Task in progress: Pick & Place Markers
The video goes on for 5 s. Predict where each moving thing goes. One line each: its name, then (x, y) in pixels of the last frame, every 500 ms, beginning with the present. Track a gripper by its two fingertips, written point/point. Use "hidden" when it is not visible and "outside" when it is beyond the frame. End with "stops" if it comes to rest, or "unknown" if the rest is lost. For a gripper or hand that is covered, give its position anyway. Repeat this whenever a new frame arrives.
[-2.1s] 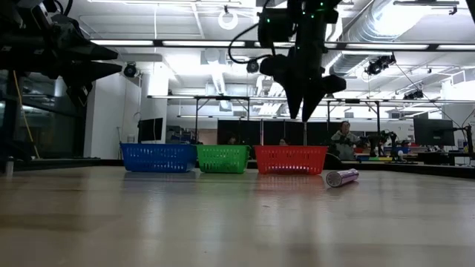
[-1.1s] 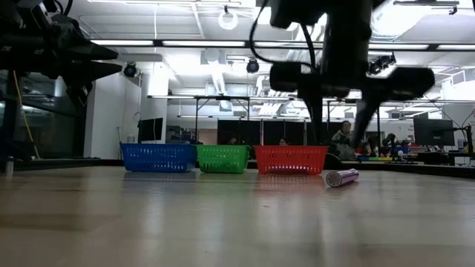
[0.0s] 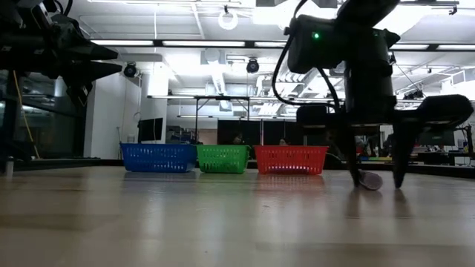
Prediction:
purple marker: (368, 179) (376, 179) (383, 179) (385, 179) (381, 179) (362, 161) (320, 117) (279, 78) (244, 78) (227, 110) (235, 128)
robot's right gripper: (366, 189)/(404, 189) (382, 190)/(411, 189) (389, 190)/(406, 190) (388, 190)/(399, 190) (387, 190)/(395, 190) (366, 175)/(372, 175) (331, 119)/(334, 121) (277, 77)/(280, 80) (238, 75)/(241, 78) (218, 114)/(222, 117) (230, 132)/(234, 134)

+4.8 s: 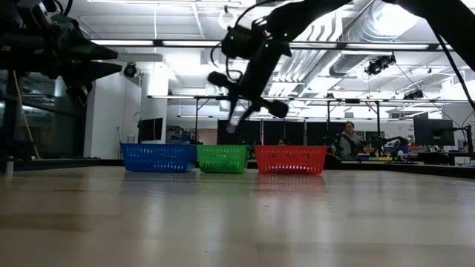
purple marker: (233, 125) (237, 132) (235, 135) hidden hidden hidden hidden hidden hidden hidden hidden
robot's right gripper: (227, 126)/(231, 129) (232, 134)/(236, 136) (226, 137)/(230, 139) (226, 138)/(238, 144) (224, 110)/(233, 115) (236, 64)/(241, 71) (278, 55)/(280, 64) (343, 43)/(340, 52) (370, 49)/(366, 57) (390, 57)/(389, 57) (379, 61)/(379, 62)

